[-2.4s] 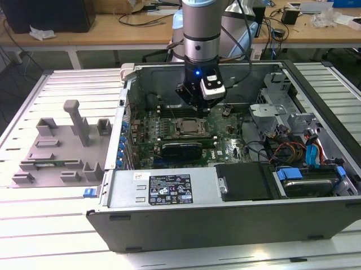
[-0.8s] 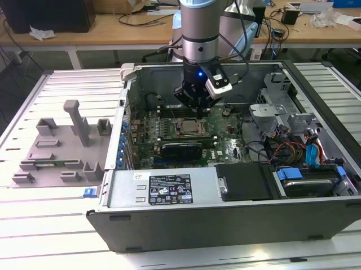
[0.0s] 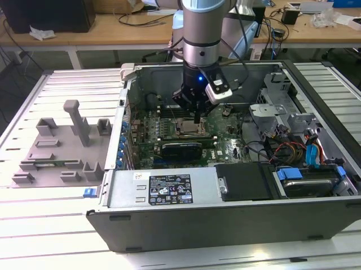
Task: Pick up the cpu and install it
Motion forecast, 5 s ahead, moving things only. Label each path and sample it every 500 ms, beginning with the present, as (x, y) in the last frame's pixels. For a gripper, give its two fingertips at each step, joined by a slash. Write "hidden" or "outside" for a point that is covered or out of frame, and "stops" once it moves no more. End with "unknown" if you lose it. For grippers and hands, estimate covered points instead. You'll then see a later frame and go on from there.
gripper: (197, 123)/(197, 123) (195, 123)/(195, 123) (193, 124)/(193, 124) (189, 125)/(189, 125) (187, 127)/(186, 127) (184, 128)/(184, 128) (182, 127)/(181, 127) stops

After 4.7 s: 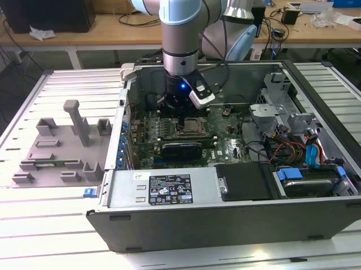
gripper: (182, 126)/(182, 126) (182, 123)/(182, 123) (183, 119)/(182, 119) (185, 120)/(185, 120) (189, 121)/(189, 121) (192, 123)/(192, 123) (192, 121)/(192, 121) (193, 118)/(192, 118) stops

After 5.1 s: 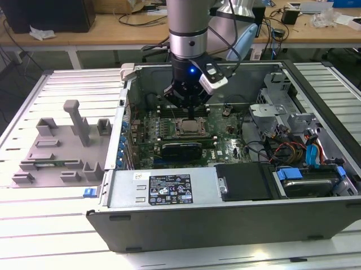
gripper: (191, 118)/(191, 118) (186, 118)/(186, 118) (181, 117)/(181, 118) (178, 117)/(178, 117) (178, 117)/(178, 117) (177, 117)/(177, 117) (176, 115)/(176, 115) (176, 114)/(175, 114) (173, 114)/(173, 114) (170, 115)/(170, 115) (167, 115)/(167, 115)

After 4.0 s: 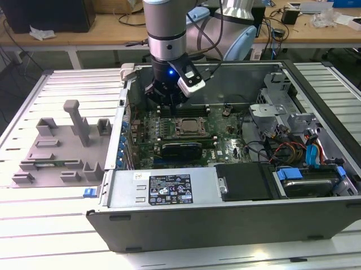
gripper: (173, 114)/(173, 114) (170, 115)/(170, 115) (167, 115)/(167, 115) (166, 111)/(166, 111) (166, 108)/(165, 108) (166, 107)/(165, 107) (166, 107)/(166, 107) (168, 107)/(168, 108) (173, 108)/(172, 108) (179, 109)/(178, 109) (180, 108)/(179, 108)

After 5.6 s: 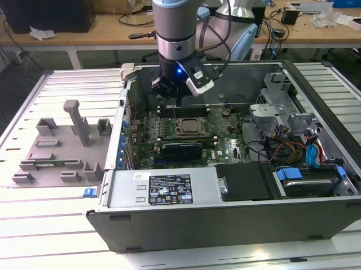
metal CPU socket lever: (174, 111) (174, 111) (174, 111) (174, 111) (174, 111) (174, 111) (174, 111) (176, 111) (182, 112) (186, 113) (186, 113)
gripper: (180, 105)/(179, 105) (178, 105)/(178, 105) (173, 105)/(173, 105) (169, 105)/(169, 105) (169, 103)/(169, 103) (169, 103)/(169, 103) (171, 104)/(171, 104) (175, 104)/(175, 104) (179, 105)/(178, 105) stops

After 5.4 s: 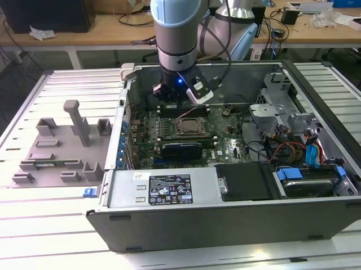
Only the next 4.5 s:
gripper: (180, 108)/(180, 108) (182, 110)/(182, 110) (184, 111)/(184, 111) (186, 112)/(186, 112) (188, 112)/(188, 112) (188, 113)/(188, 113) (188, 112)/(188, 112) (190, 113)/(189, 113) stops

